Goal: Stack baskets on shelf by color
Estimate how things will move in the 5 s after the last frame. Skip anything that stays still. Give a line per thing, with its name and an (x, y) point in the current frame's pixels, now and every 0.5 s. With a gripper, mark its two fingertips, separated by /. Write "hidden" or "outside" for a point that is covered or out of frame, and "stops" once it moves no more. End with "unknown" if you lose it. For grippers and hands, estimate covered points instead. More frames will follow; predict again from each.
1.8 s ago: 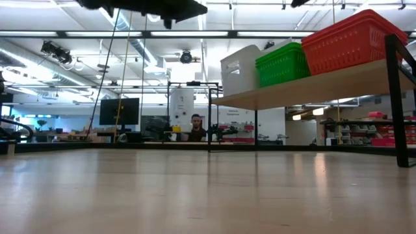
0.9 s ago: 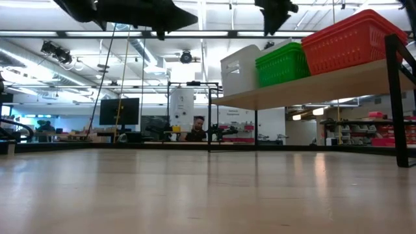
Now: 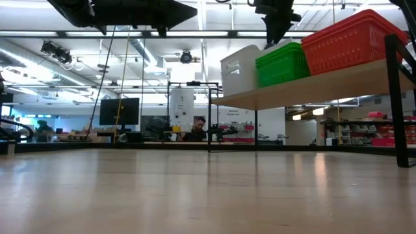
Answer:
stack of white baskets: (252, 69) (252, 69) (252, 68) (251, 66) (250, 66) (248, 68) (247, 68) (246, 68) stops
robot's right gripper: (270, 41)/(275, 41) (274, 48)/(279, 48) (276, 49)/(276, 49) (275, 50)/(275, 50) (275, 57)/(276, 58) (270, 66)/(274, 67) (266, 65)/(270, 66) (270, 66)/(274, 66) (274, 74)/(275, 74) (271, 72)/(272, 72) (270, 61)/(274, 62)

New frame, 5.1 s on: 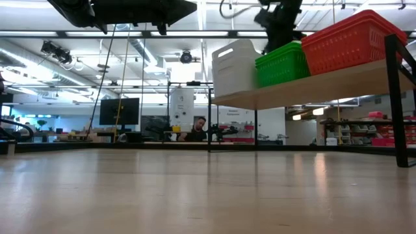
robot's right gripper: (270, 56)/(274, 58) (273, 27)/(277, 30) (286, 25)/(288, 29) (284, 29)/(285, 33) (269, 45)/(273, 47) (273, 55)/(277, 57) (269, 57)/(272, 59) (270, 56)/(272, 58) (270, 56)/(272, 57) (268, 55)/(273, 58) (261, 36)/(269, 43)

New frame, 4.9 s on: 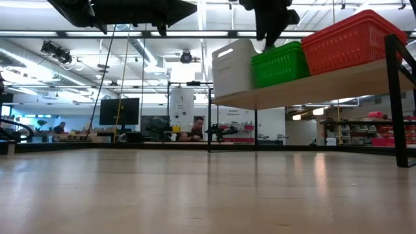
robot's right gripper: (261, 42)/(269, 48) (275, 11)/(284, 22) outside/(313, 5) (326, 5)/(336, 16) (337, 21)/(347, 29) (354, 30)/(361, 36) (366, 26)/(369, 31) (370, 24)/(373, 29) (363, 28)/(366, 31) (360, 29)/(363, 32) (342, 6)/(346, 12)

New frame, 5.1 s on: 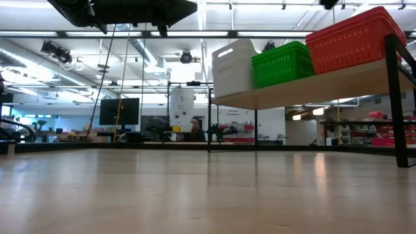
robot's left gripper: (196, 8)/(197, 6) (192, 4)/(192, 4) (154, 12)/(154, 12) (132, 9)/(132, 9) (128, 12)/(128, 12) (128, 22)/(128, 22) (127, 42)/(127, 42) (125, 45)/(125, 45) stops
robot's right gripper: (331, 5)/(334, 11) outside outside outside outside outside (346, 5)/(346, 5) outside outside stops

